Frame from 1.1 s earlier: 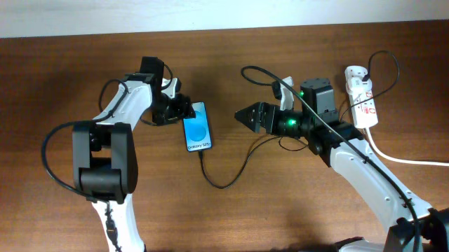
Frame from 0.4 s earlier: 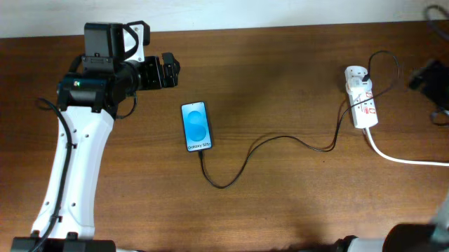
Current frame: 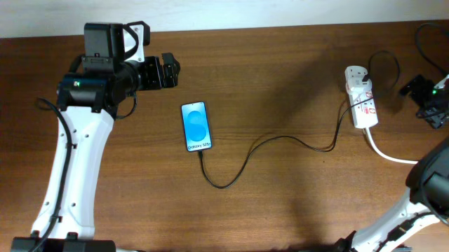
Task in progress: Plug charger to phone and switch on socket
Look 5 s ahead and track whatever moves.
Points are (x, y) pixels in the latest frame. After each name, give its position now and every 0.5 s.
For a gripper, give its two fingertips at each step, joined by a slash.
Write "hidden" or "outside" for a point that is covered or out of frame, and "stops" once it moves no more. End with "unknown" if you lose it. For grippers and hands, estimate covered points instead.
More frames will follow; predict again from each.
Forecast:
robot's left gripper: (141, 70)/(176, 66) (141, 70)/(176, 66) (141, 70)/(176, 66) (141, 70)/(176, 66) (141, 70)/(176, 66) (141, 70)/(176, 66) (141, 70)/(176, 66) (141, 70)/(176, 66) (141, 70)/(176, 66) (138, 77)/(174, 73) (118, 133)/(158, 135)
robot's right gripper: (401, 92)/(424, 115) (368, 94)/(393, 111) (369, 92)/(394, 109) (368, 94)/(393, 110) (393, 102)/(414, 125) (364, 93)/(406, 99) (331, 116)/(373, 107) (312, 143)/(352, 132) (305, 156)/(342, 146) stops

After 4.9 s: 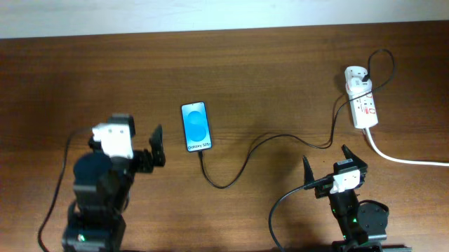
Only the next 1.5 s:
robot's left gripper: (117, 123)/(157, 123) (120, 154)/(159, 158) (122, 158)/(160, 162) (122, 158)/(160, 162)

